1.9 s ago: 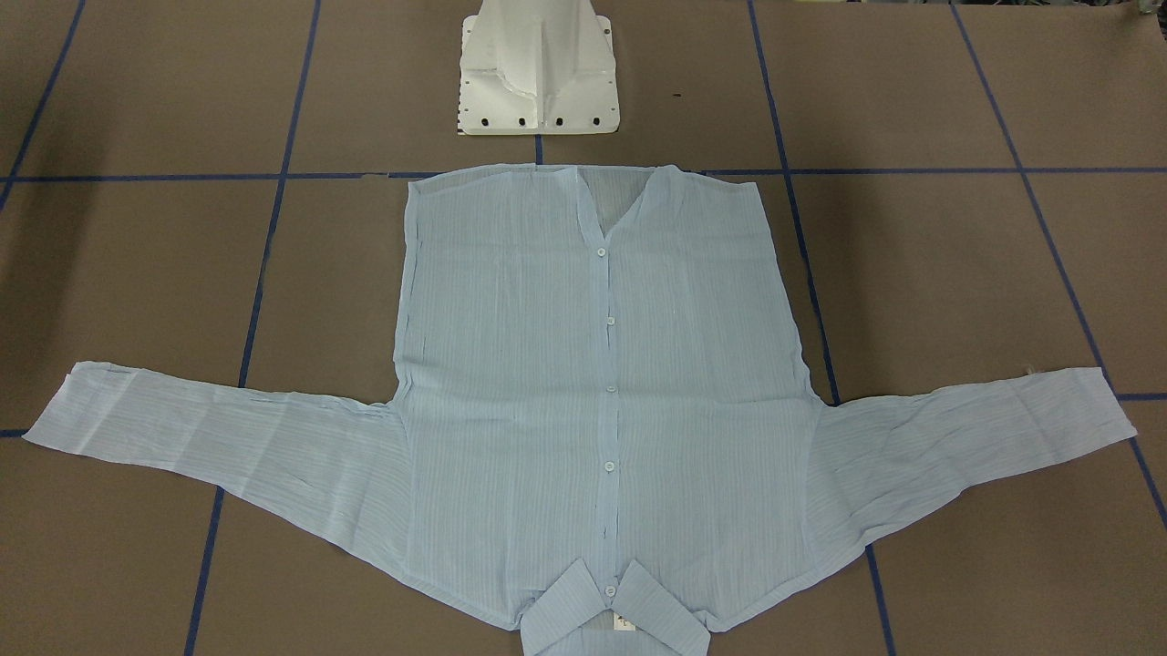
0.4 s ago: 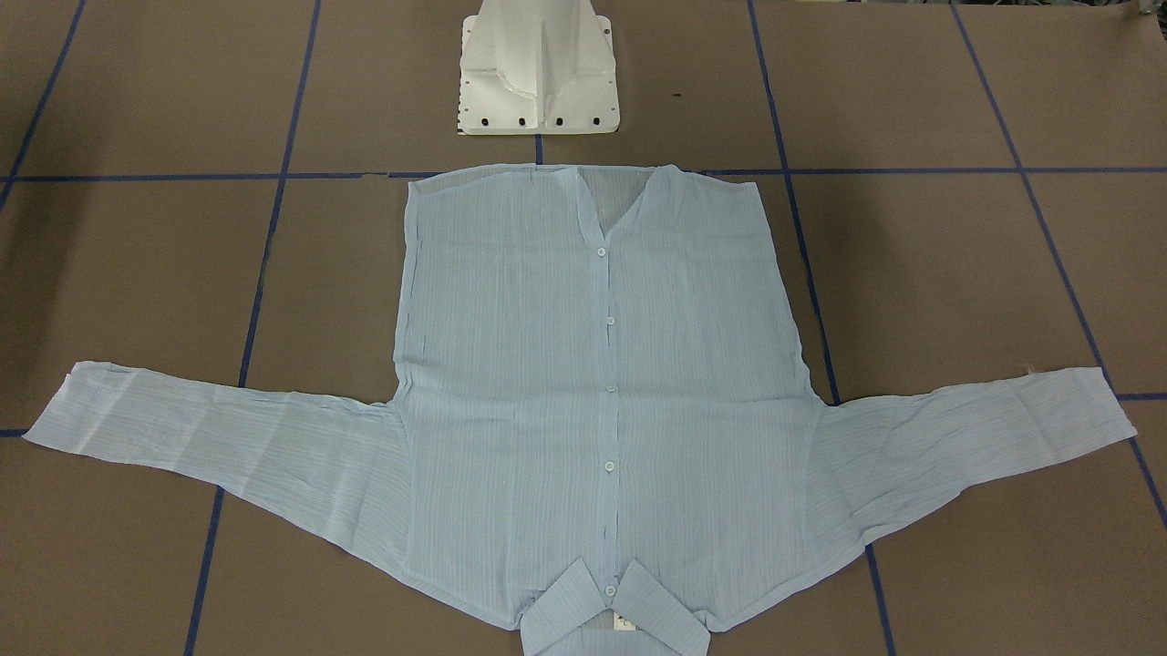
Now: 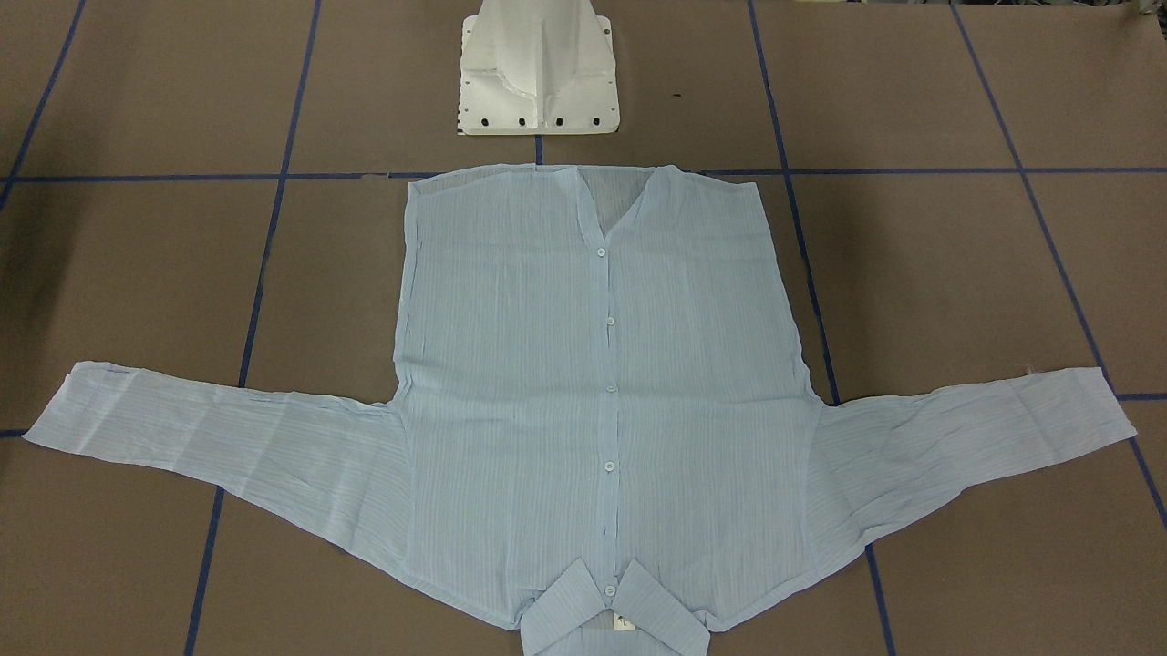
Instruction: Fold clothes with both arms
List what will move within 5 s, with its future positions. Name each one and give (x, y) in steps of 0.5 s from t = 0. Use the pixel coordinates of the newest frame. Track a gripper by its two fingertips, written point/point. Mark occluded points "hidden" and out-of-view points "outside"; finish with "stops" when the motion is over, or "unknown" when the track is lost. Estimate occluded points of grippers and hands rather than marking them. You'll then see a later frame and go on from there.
light blue button-up shirt: (598, 408) (598, 408) (598, 408) (598, 408) (598, 408) (598, 408) (598, 408) (605, 408) (613, 408) (622, 408) (634, 408)
robot's right gripper: outside (26, 402)/outside (68, 415)/outside (64, 418)/(2, 445) (62, 426)/(23, 444) (51, 434)/(42, 438) (45, 436)/(45, 436) (57, 426)/(57, 426) (150, 395)/(150, 395) (362, 377)/(362, 377) (503, 364)/(503, 364)

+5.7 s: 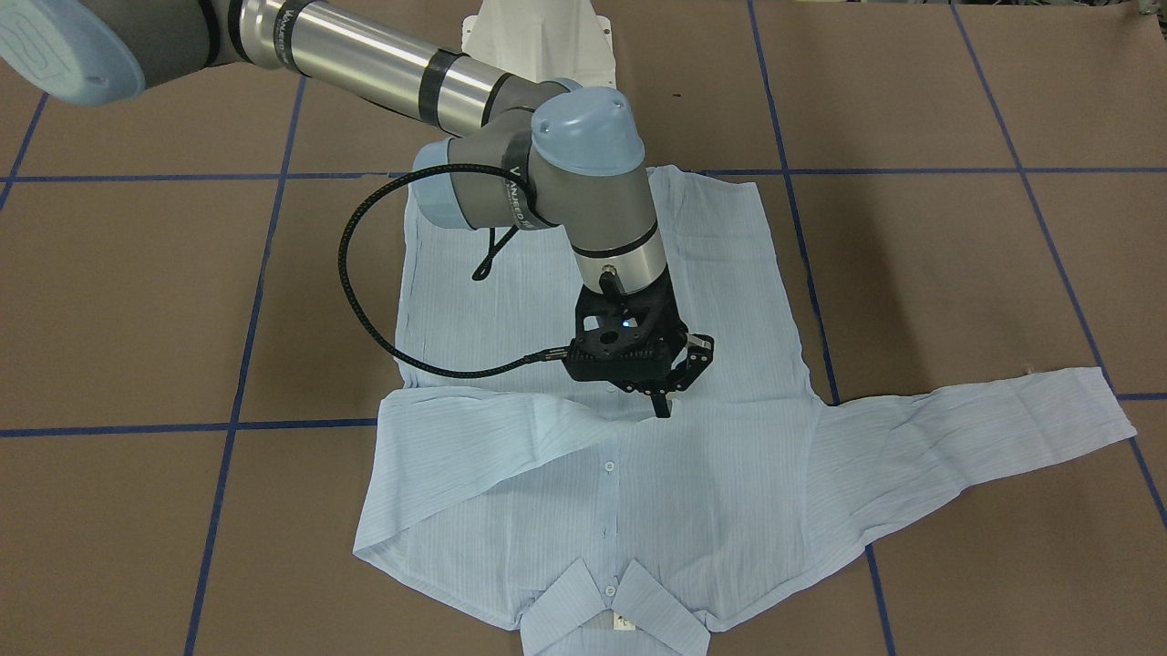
robot's left gripper: outside outside outside outside outside outside outside/(1137, 353) (1136, 358)/(1087, 367) (1129, 363)/(1085, 373) (1124, 367)/(1087, 376) (1108, 370)/(1073, 378)
robot's right gripper: (660, 409)/(660, 409) (685, 443)/(685, 443) (740, 420)/(740, 420) (743, 442)/(725, 444) (805, 427)/(729, 443) (723, 398)/(642, 409) (532, 364)/(452, 377) (378, 347)/(298, 366) (356, 345)/(275, 364) stops

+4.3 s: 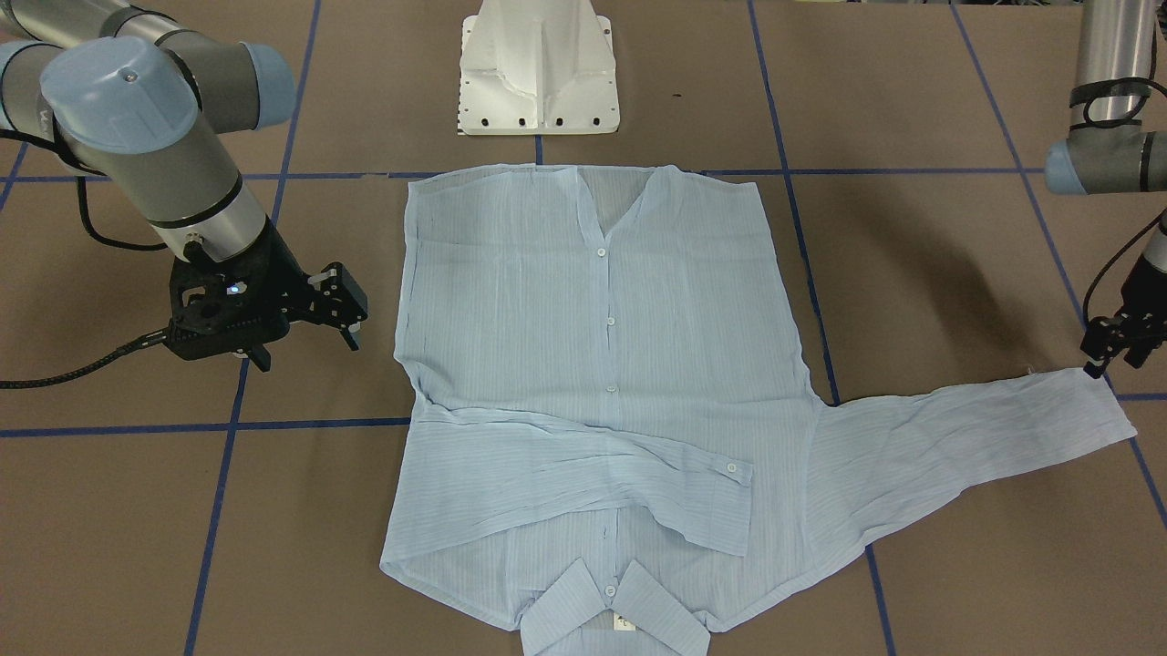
light blue button-up shirt: (655, 408) (655, 408) (655, 408) (655, 408) (647, 408) (632, 408) (611, 406) stops
robot's left gripper: (1129, 366)/(1090, 376) (1113, 369)/(1078, 378) (1095, 374)/(1078, 377) (1068, 372)/(1067, 373) (1031, 381)/(1031, 381) (930, 387)/(930, 388) (670, 370)/(669, 370) (567, 392)/(566, 392) (468, 323)/(445, 331) (515, 308)/(457, 318) (608, 244)/(550, 248)
robot's right gripper: (355, 344)/(274, 364) (354, 343)/(273, 363) (354, 337)/(273, 357) (348, 337)/(267, 357) (330, 335)/(250, 353) (242, 333)/(159, 353) (153, 340)/(67, 361) (141, 342)/(54, 362) (143, 348)/(56, 368) (163, 339)/(80, 356) (274, 274)/(204, 285)

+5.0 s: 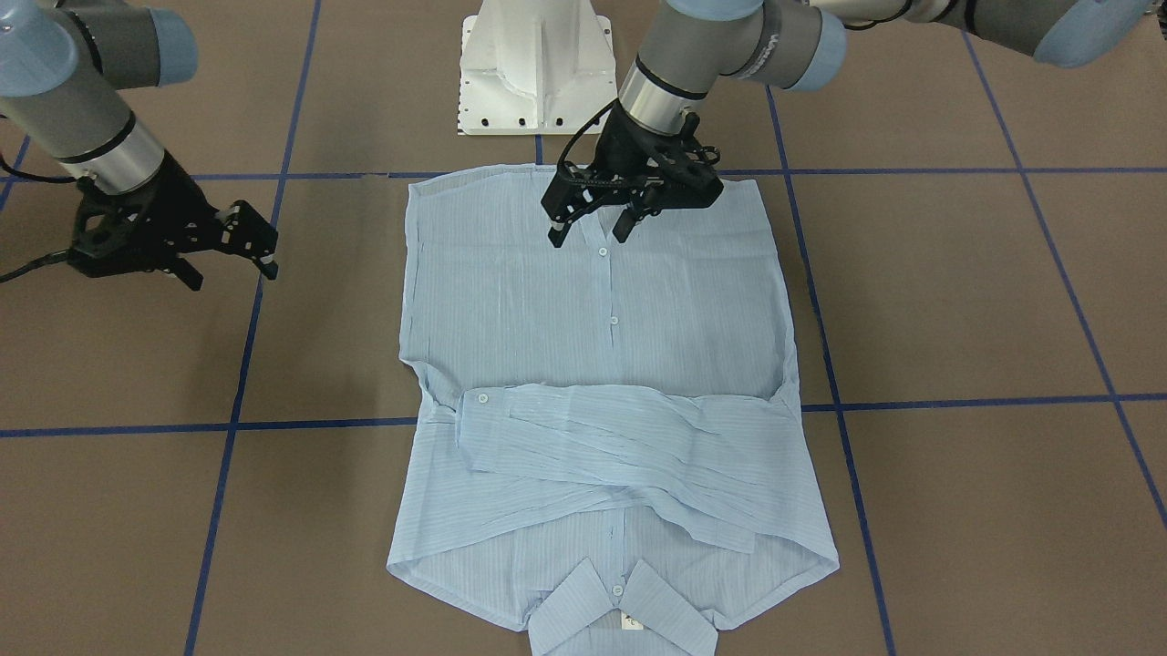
robot's left gripper: (605, 247)/(547, 250) (682, 212)/(622, 211) (702, 211)/(642, 208) (707, 224)/(648, 223) (714, 230)/(658, 231) (714, 230)/(657, 230) (713, 231)/(658, 232) (723, 236)/(671, 239) (761, 230)/(713, 239) (755, 203)/(711, 213) (760, 192)/(720, 203)
robot's right gripper: (270, 276)/(200, 287) (386, 212)/(326, 219) (421, 181)/(363, 186) (427, 179)/(372, 182) (437, 183)/(393, 184) (429, 196)/(389, 196) (421, 197)/(398, 197) (412, 193)/(411, 193) (420, 185)/(420, 185) (430, 184)/(429, 184) (431, 186)/(431, 186)

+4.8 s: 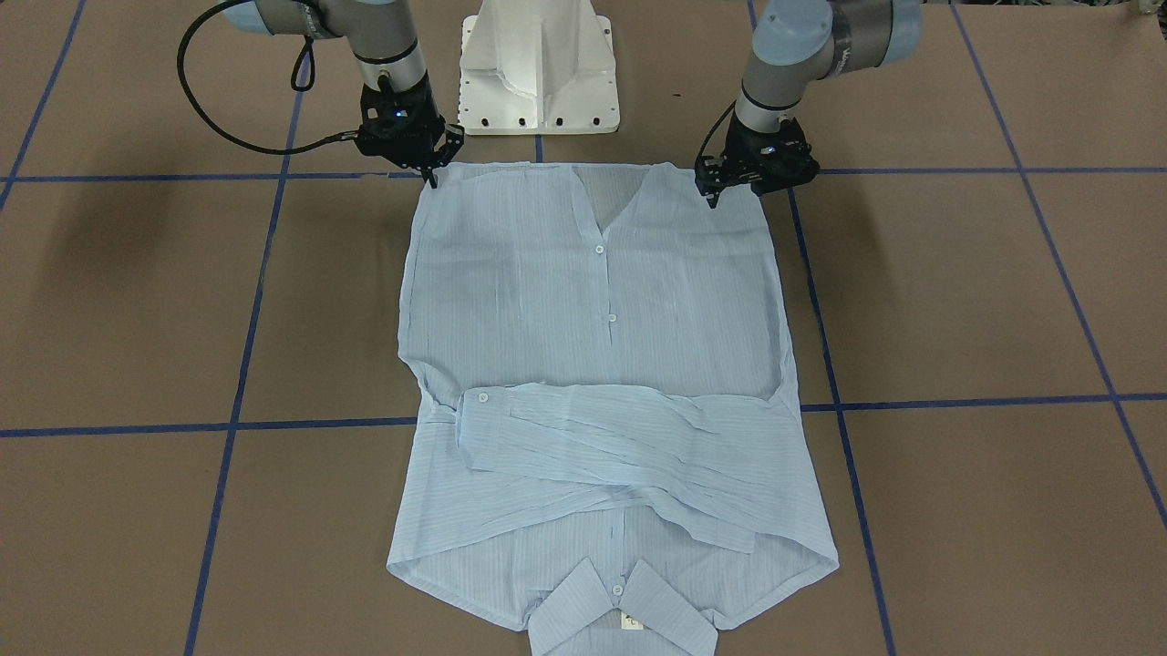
light blue button-up shirt: (609, 405) (609, 405) (609, 405) (609, 406) (609, 407) (609, 414) (610, 438) (611, 462) (611, 476) (609, 485) (607, 487)
robot's left gripper: (756, 193)/(715, 204) (759, 189)/(722, 199) (739, 188)/(730, 190) (734, 168)/(734, 168) (745, 178)/(744, 178) (757, 195)/(757, 195) (761, 219)/(761, 219) (796, 309)/(796, 309) (818, 418)/(818, 418) (821, 491)/(820, 492) (843, 496)/(810, 510)
robot's right gripper: (432, 185)/(431, 185) (430, 188)/(429, 188) (428, 191)/(427, 191) (424, 201)/(423, 201) (406, 215)/(406, 215) (386, 229)/(386, 229) (373, 262)/(372, 262) (369, 338)/(368, 338) (372, 441)/(371, 441) (389, 511)/(388, 511) (390, 516)/(371, 512)

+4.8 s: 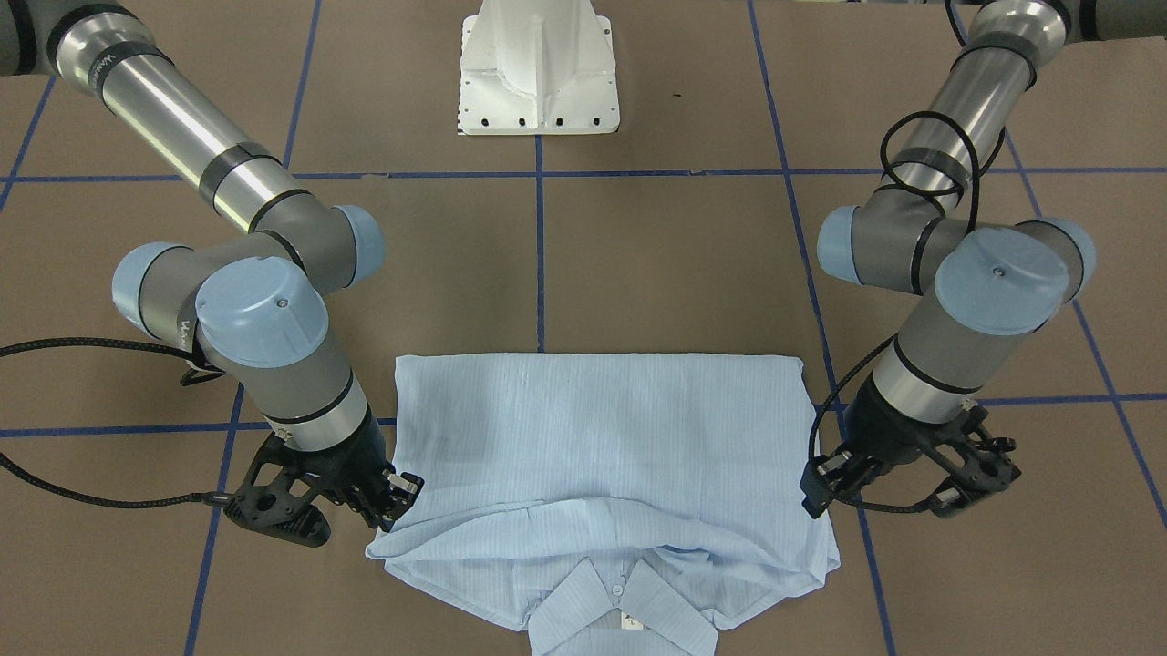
light blue button-up shirt: (607, 487) (607, 487) (607, 487) (607, 487) (607, 487) (548, 437) (479, 379) (432, 315) (427, 259) stops
robot's left gripper: (836, 499)/(814, 509) (858, 479)/(802, 503) (853, 447)/(797, 468) (848, 434)/(792, 455) (853, 431)/(797, 453) (853, 430)/(797, 452) (859, 414)/(804, 433) (865, 395)/(811, 412) (844, 380)/(789, 394) (712, 312)/(657, 322) (638, 290)/(587, 302)
robot's right gripper: (391, 521)/(380, 518) (392, 457)/(337, 453) (428, 388)/(364, 387) (432, 376)/(379, 376) (411, 376)/(403, 376) (357, 350)/(356, 350) (284, 211)/(284, 211) (366, 63)/(365, 63) (401, 59)/(372, 69) (422, 119)/(366, 136) (411, 157)/(353, 173)

